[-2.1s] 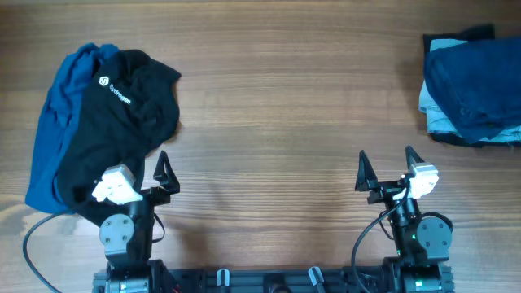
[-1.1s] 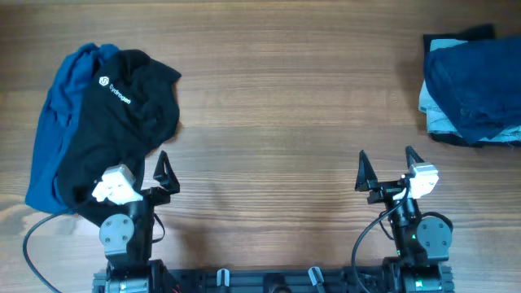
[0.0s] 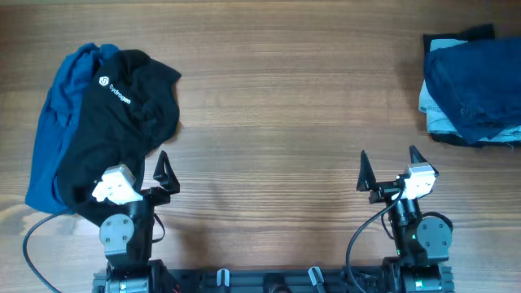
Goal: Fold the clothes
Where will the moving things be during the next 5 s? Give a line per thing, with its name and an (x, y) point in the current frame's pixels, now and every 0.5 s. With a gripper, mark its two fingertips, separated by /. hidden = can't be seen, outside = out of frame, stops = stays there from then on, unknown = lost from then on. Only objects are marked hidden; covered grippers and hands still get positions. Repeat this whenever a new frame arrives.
black shirt with white logo: (119, 132) (119, 132) (119, 132) (119, 132) (119, 132) (119, 132) (119, 132) (119, 132) (119, 132) (125, 128) (153, 107)
robot's left gripper: (123, 162)/(162, 153) (123, 162)/(162, 153) (131, 160)/(169, 155) (124, 136)/(164, 126) (126, 92)/(166, 80) (132, 89)/(169, 76) (126, 57)/(165, 49) (133, 68)/(167, 63) (145, 69)/(148, 68) (144, 57)/(144, 57) outside
robot's right gripper: (366, 152)/(410, 147) (373, 146)/(420, 142) (368, 148)/(418, 136) (351, 97)/(400, 72) (322, 45)/(353, 23) (320, 49)/(349, 39) (316, 62)/(343, 59) (316, 63)/(342, 60) (317, 63)/(340, 61) stops

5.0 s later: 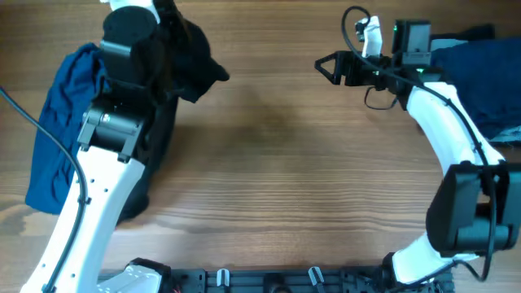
black shirt with white logo: (153, 107) (157, 109) (161, 111) (164, 112) (164, 112) (164, 112) (165, 112) (196, 114) (219, 116) (222, 118) (222, 118)
robot's left gripper: outside outside outside outside outside outside (182, 2)/(183, 2) (174, 38)/(197, 35) (208, 90)/(230, 91) (220, 139)/(231, 140) (208, 179)/(225, 175)
robot's right gripper: (318, 64)/(339, 64) (303, 69)/(316, 67) (245, 78)/(257, 63) (214, 84)/(226, 66) (199, 87)/(211, 70) (193, 78)/(206, 65) (206, 61)/(207, 61) (277, 32)/(278, 32) (349, 16)/(349, 16) (353, 26)/(359, 28) (340, 38)/(368, 46)

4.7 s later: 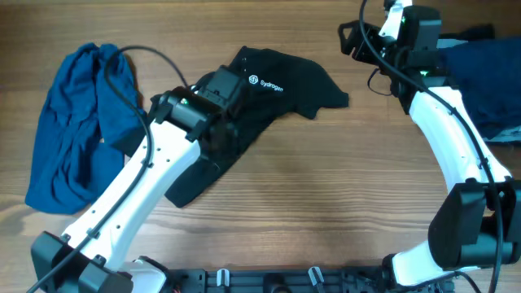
black shirt with white logo: (222, 118) (222, 118) (222, 118) (222, 118) (222, 118) (222, 118) (223, 118) (224, 118) (225, 119) (227, 115) (232, 108)
robot's left gripper: (209, 153)/(227, 151) (208, 193)/(225, 187) (206, 205)/(223, 198) (181, 202)/(197, 192) (177, 200)/(193, 190) (187, 191)/(187, 191) (185, 181)/(185, 181) (184, 179)/(184, 179) (183, 179)/(183, 179) (191, 153)/(191, 152) (179, 97)/(179, 97)
robot's right gripper: (342, 29)/(370, 37) (335, 55)/(361, 64) (325, 64)/(349, 70) (321, 70)/(344, 76) (324, 69)/(346, 74) (325, 76)/(348, 81) (325, 89)/(345, 95) (323, 96)/(347, 102) (329, 109)/(344, 110) (337, 94)/(337, 94) (409, 37)/(409, 37)

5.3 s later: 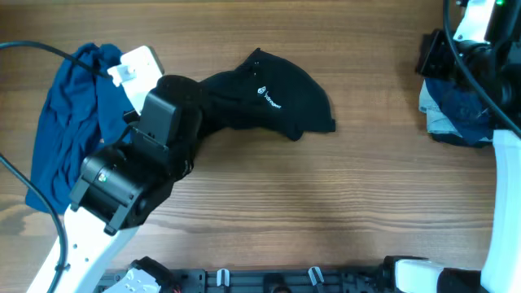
black shirt with white logo: (234, 104) (235, 105) (236, 106) (236, 107) (236, 107) (233, 108) (225, 111) (218, 114) (216, 118) stops
robot's left gripper: (171, 87)/(171, 87) (172, 88)/(172, 88) (179, 87)/(179, 87) (179, 87)/(179, 87) (179, 87)/(179, 87) (179, 87)/(179, 87) (173, 83)/(174, 83) (148, 90)/(148, 90) (171, 82)/(171, 82) stops
robot's right gripper: (422, 46)/(425, 46) (352, 84)/(376, 89) (321, 110)/(343, 111) (320, 117)/(337, 118) (326, 119)/(331, 119) (327, 125)/(328, 125) (360, 72)/(360, 72) (385, 71)/(395, 74) (319, 114)/(342, 119) (288, 140)/(310, 143) (281, 137)/(298, 140)

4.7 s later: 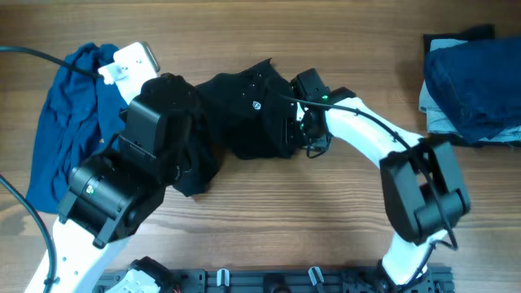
black shirt with white logo: (216, 120) (216, 121) (252, 122) (287, 126) (277, 143) (276, 138) (276, 133) stops
robot's left gripper: (173, 80)/(173, 80) (173, 80)/(173, 80) (188, 76)/(188, 76) (226, 88)/(226, 88) (132, 118)/(132, 118) (130, 119)/(130, 119) (147, 87)/(147, 87) (160, 60)/(160, 60) (181, 51)/(181, 51) (172, 65)/(204, 59) (184, 89)/(207, 83)
robot's right gripper: (282, 143)/(304, 146) (288, 137)/(288, 137) (323, 93)/(323, 93) (410, 82)/(411, 82) (434, 104)/(435, 105) (444, 118)/(444, 119) (409, 85)/(409, 85) (365, 74)/(365, 74) (352, 62)/(352, 62) (338, 52)/(361, 59) (321, 59)/(344, 61)

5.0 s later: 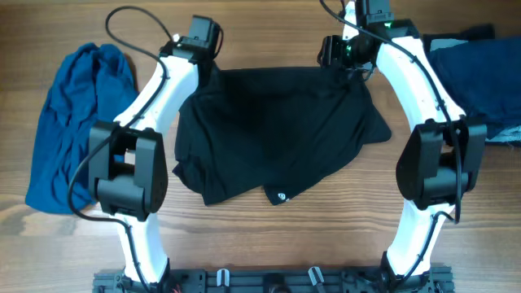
black shirt with white logo: (275, 129) (275, 129) (275, 129) (275, 129) (274, 128) (274, 128) (274, 128) (274, 128) (272, 119) (269, 97) (270, 95)
robot's left gripper: (184, 89)/(207, 83) (176, 89)/(200, 80) (182, 95)/(200, 89) (191, 90)/(191, 90) (186, 76)/(187, 76) (186, 75)/(186, 75) (186, 75)/(186, 75) (186, 75)/(186, 75) (180, 61)/(180, 60) (170, 41)/(170, 40) (161, 32)/(162, 32)
robot's right gripper: (321, 59)/(344, 61) (322, 59)/(344, 62) (322, 59)/(344, 62) (322, 60)/(344, 62) (316, 75)/(337, 76) (311, 87)/(333, 88) (309, 85)/(330, 86) (318, 89)/(319, 89) (326, 75)/(327, 75) (367, 36)/(367, 36) (376, 37)/(377, 37)

